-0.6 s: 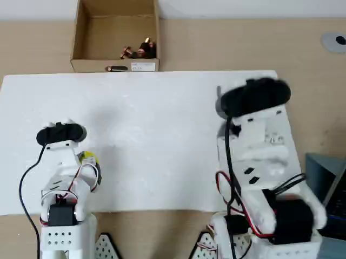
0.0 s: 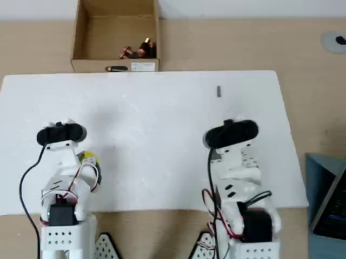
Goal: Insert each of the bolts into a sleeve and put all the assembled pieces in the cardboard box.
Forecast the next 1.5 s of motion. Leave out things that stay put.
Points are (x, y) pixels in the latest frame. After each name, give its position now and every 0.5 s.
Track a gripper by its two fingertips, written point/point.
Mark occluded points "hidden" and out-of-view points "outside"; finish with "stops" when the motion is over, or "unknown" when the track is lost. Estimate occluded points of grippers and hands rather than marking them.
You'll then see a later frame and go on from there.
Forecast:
right gripper: (237, 118)/(223, 121) (222, 127)/(209, 130) stops

